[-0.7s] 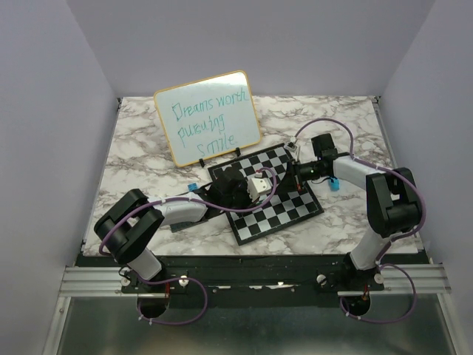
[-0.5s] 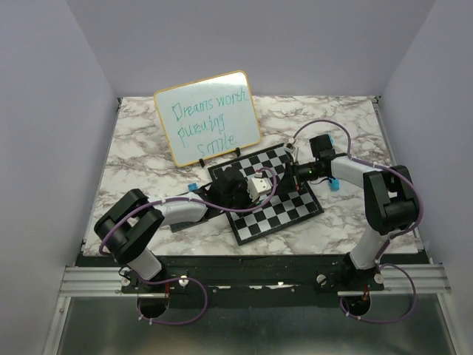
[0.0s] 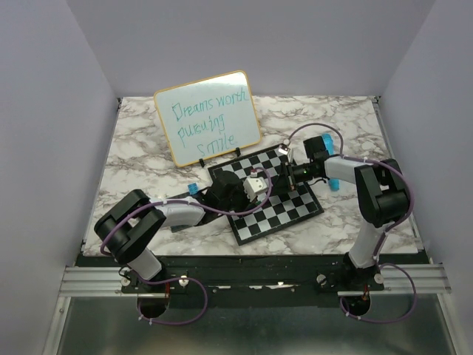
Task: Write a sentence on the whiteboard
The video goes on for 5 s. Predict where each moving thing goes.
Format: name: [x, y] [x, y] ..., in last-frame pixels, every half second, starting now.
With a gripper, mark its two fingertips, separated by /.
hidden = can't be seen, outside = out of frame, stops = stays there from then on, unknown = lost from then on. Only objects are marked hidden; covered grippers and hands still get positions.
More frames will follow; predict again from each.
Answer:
green-capped whiteboard marker: [271, 194] [268, 194] [267, 195] [267, 195] hidden hidden [276, 189] [302, 164] [308, 166] [308, 169] [308, 169]
robot's left gripper: [258, 205]/[258, 205] [258, 203]/[259, 205] [247, 193]/[261, 210] [245, 196]/[258, 212] [256, 205]/[257, 206] [260, 198]/[262, 200] [243, 177]/[260, 196] [202, 164]/[227, 174] [191, 179]/[216, 185] [176, 165]/[201, 166] [155, 158]/[181, 158]
robot's right gripper: [268, 195]/[268, 194] [266, 194]/[267, 194] [265, 196]/[266, 196] [265, 196]/[266, 196] [265, 196]/[266, 196] [267, 189]/[268, 190] [277, 185]/[277, 185] [309, 148]/[310, 147] [310, 151]/[320, 150] [323, 142]/[343, 134] [343, 132]/[371, 131]

